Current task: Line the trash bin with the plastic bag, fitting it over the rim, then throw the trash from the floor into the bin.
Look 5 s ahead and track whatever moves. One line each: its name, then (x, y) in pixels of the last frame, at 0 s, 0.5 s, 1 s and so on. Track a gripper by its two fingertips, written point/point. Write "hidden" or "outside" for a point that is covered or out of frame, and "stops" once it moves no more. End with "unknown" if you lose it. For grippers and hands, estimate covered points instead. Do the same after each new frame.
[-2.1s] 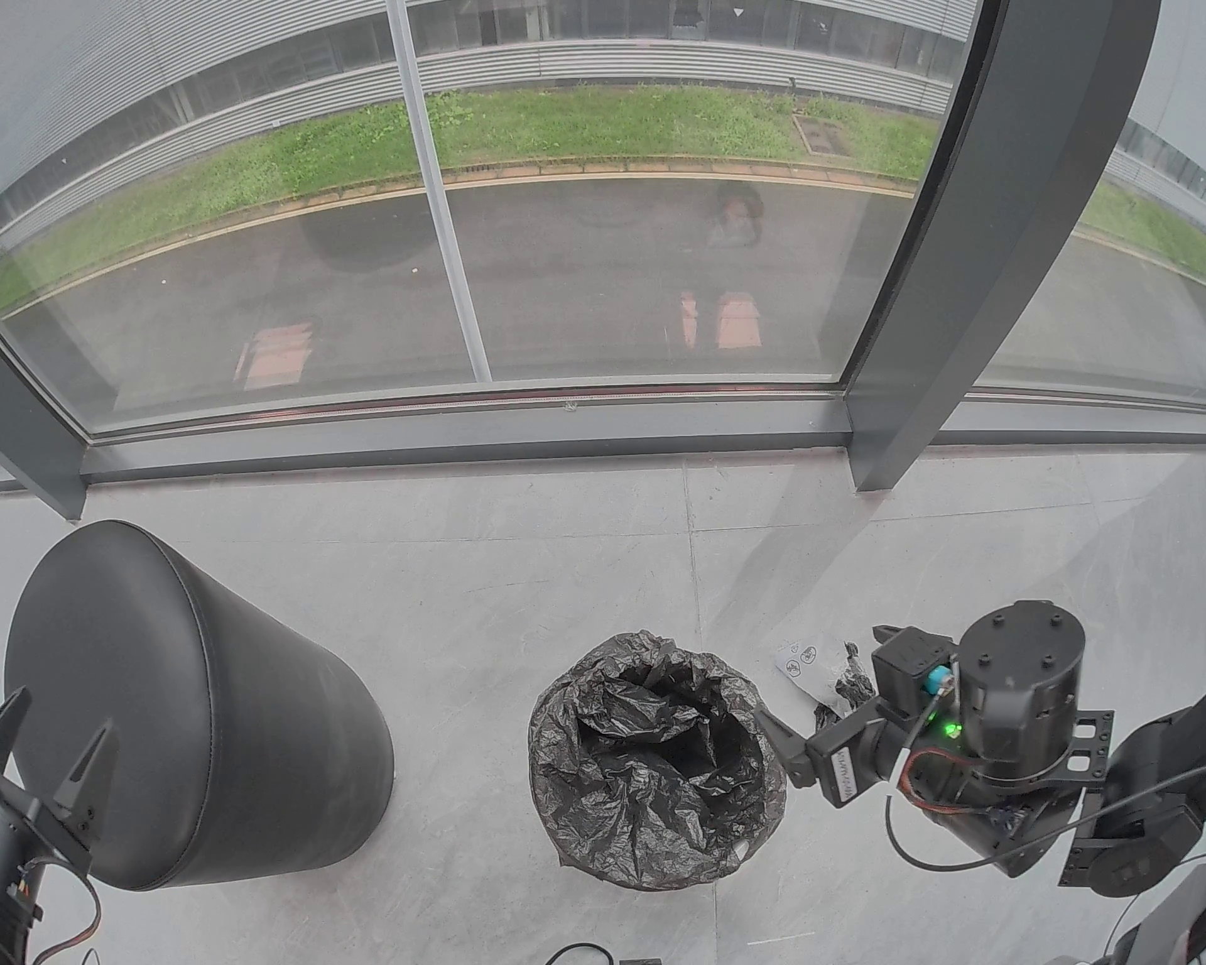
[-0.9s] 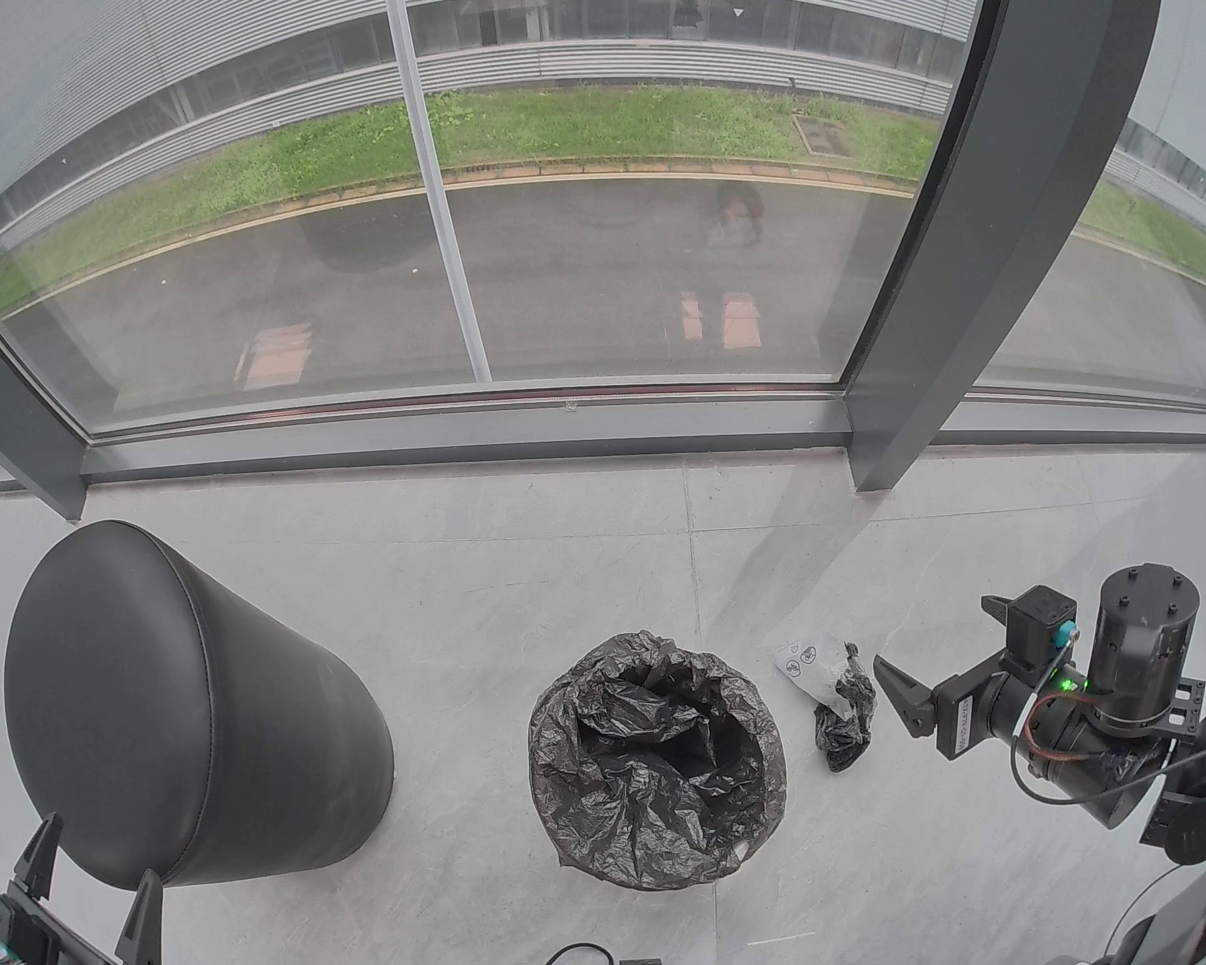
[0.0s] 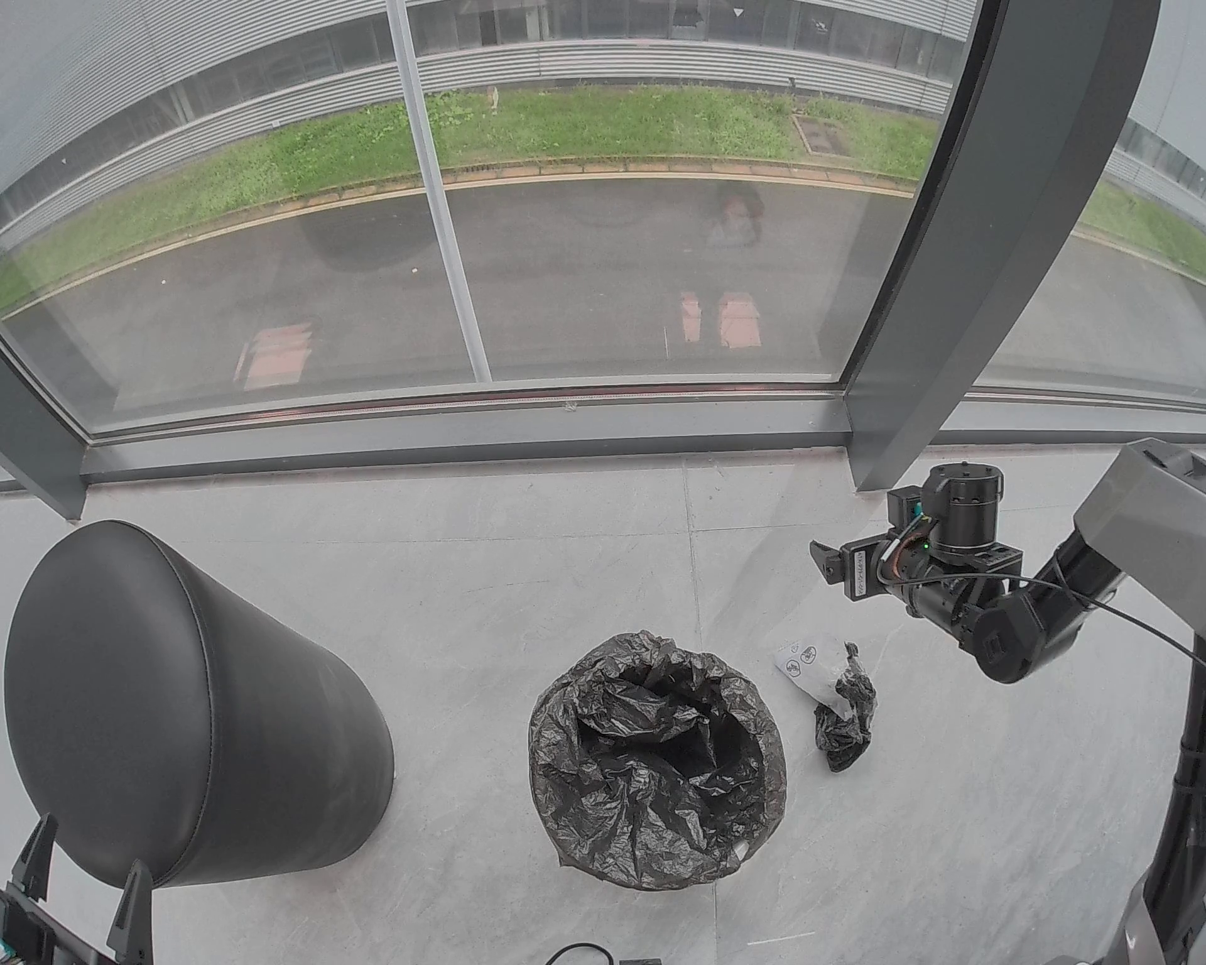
robot's right gripper: (816, 546)/(895, 527) (794, 560)/(864, 540) (795, 578)/(860, 555) (794, 594)/(857, 569) (790, 623)/(851, 596) (792, 651)/(851, 620) (794, 651)/(852, 617) (799, 666)/(853, 625) (792, 665)/(846, 623) (794, 696)/(846, 655) (802, 698)/(849, 660)

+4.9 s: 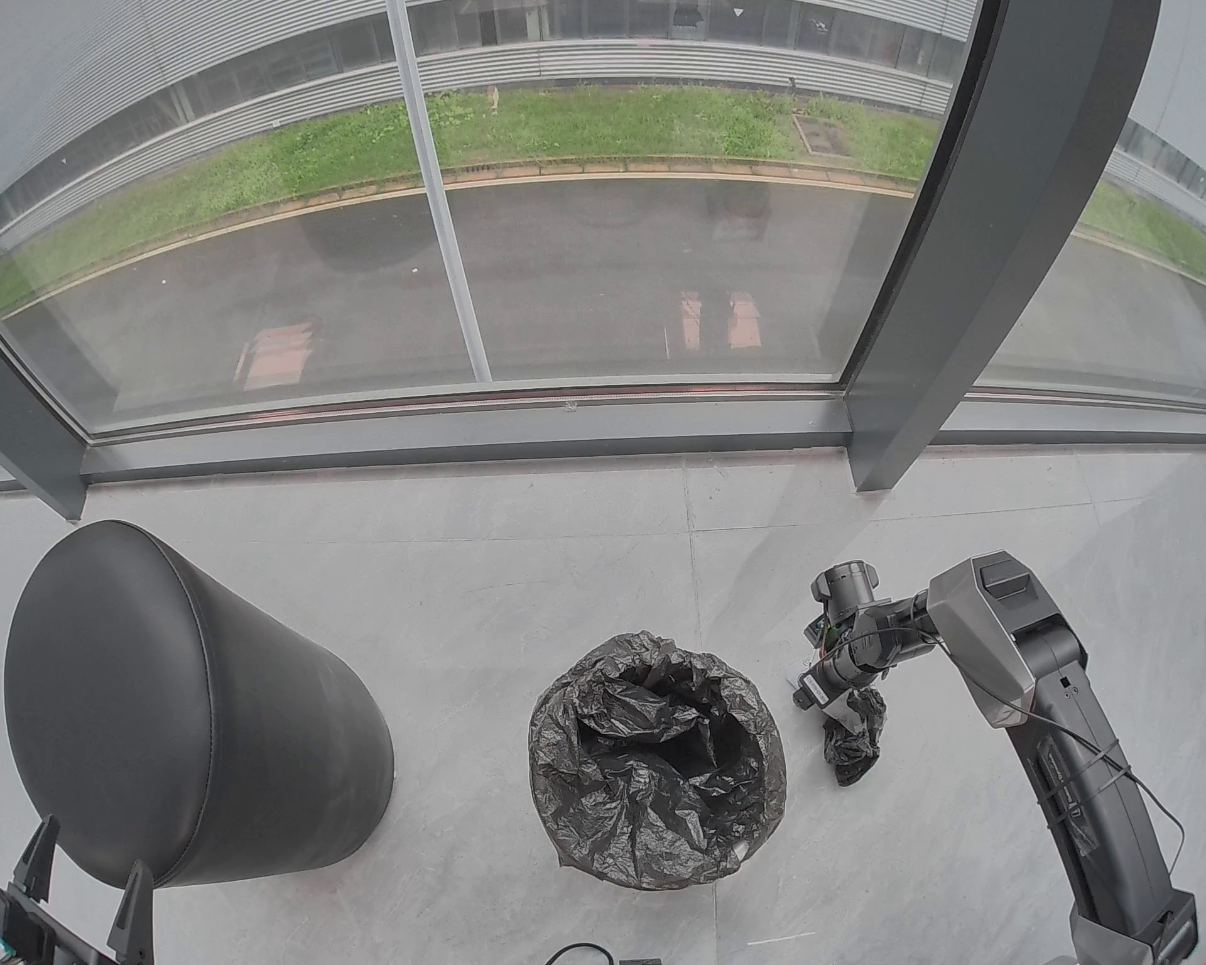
crumpled black and white plastic trash: (842, 716) (837, 709) (851, 619) (819, 543) (648, 635) (626, 760) (640, 761) (656, 761) stops
robot's right gripper: (799, 700)/(851, 658) (824, 671)/(829, 667) (840, 570)/(846, 567) (812, 454)/(819, 450) (597, 553)/(607, 547) (595, 693)/(604, 687) (631, 703)/(639, 697) (582, 717)/(667, 652) (598, 725)/(618, 708) (630, 751)/(634, 748) (649, 727)/(652, 725)

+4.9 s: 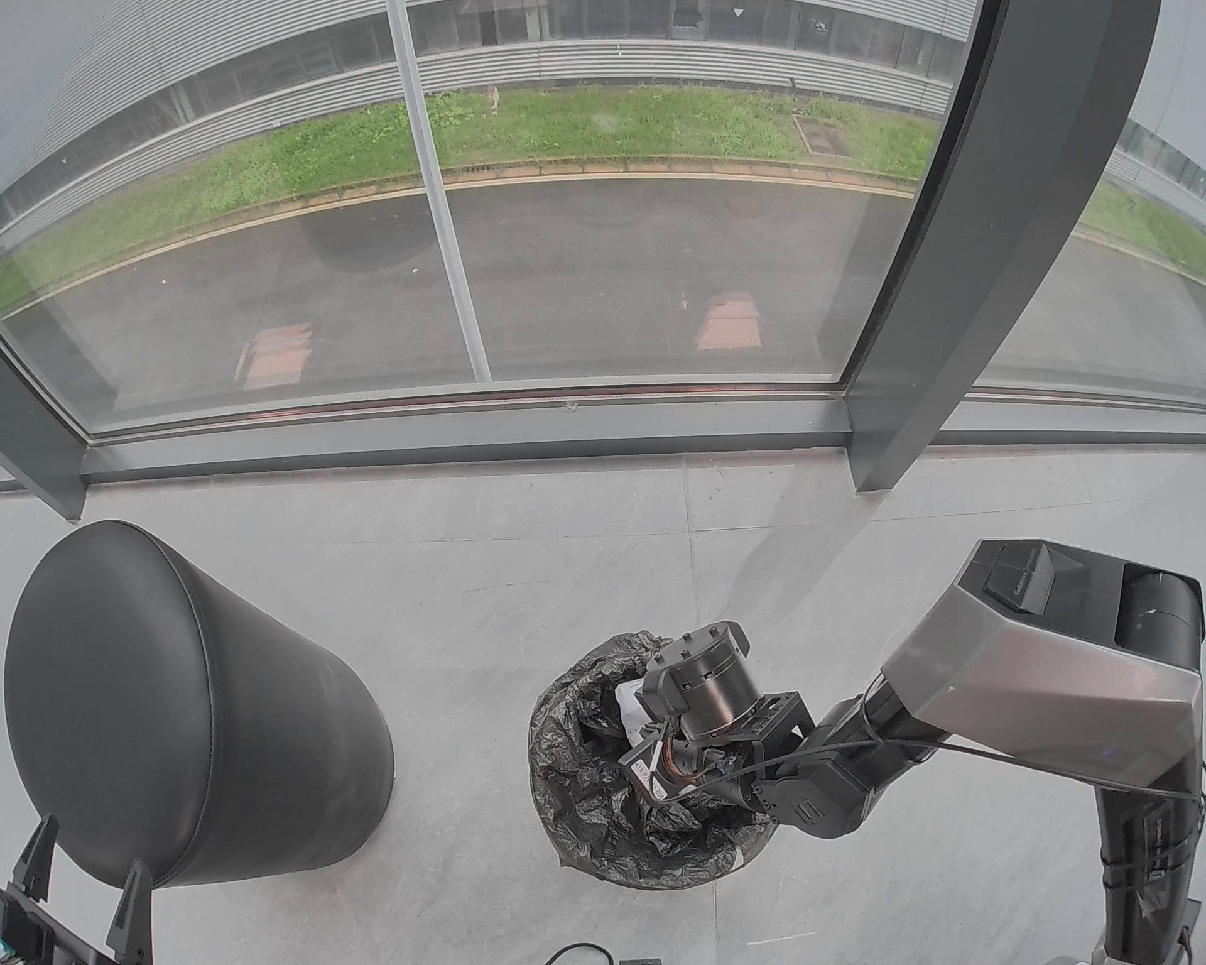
crumpled black and white plastic trash: (665, 760) (658, 747) (651, 737) (650, 733) (663, 730) (674, 733) stops
trash bin with black liner: (658, 761) (650, 750) (643, 740) (643, 735) (656, 731) (665, 731) stops
robot's right gripper: (647, 730)/(650, 728) (662, 708)/(665, 705) (650, 687)/(653, 685) (646, 695)/(649, 692) (636, 684)/(639, 681) (643, 699)/(646, 697) (675, 703)/(678, 701) (686, 680)/(689, 678) (688, 686)/(691, 684) (694, 685)/(698, 683) (761, 566)/(765, 564)

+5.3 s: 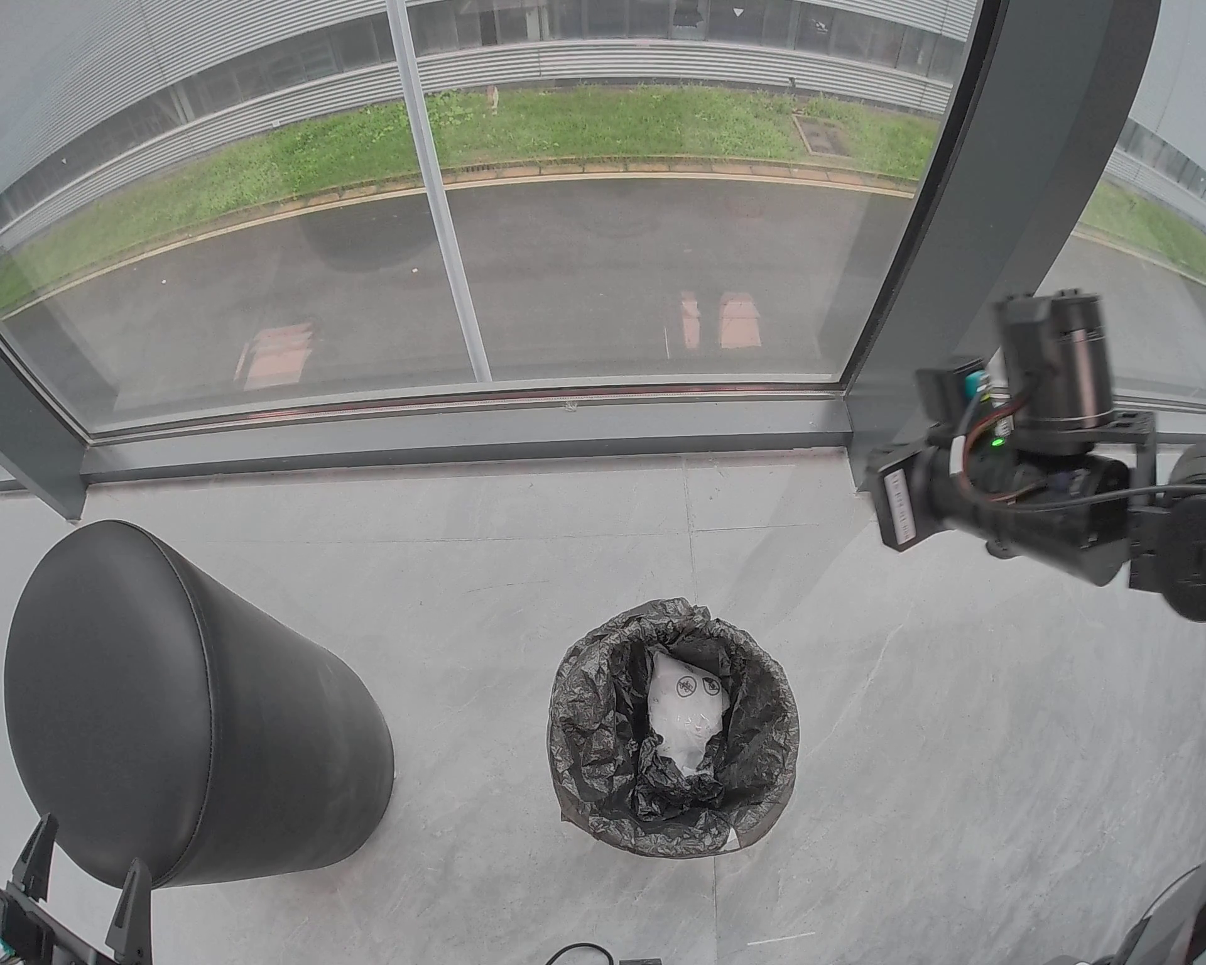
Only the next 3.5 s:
robot's right gripper: (872, 457)/(876, 454) (1191, 349)/(1194, 349) outside outside outside (1169, 789)/(1172, 787) stops

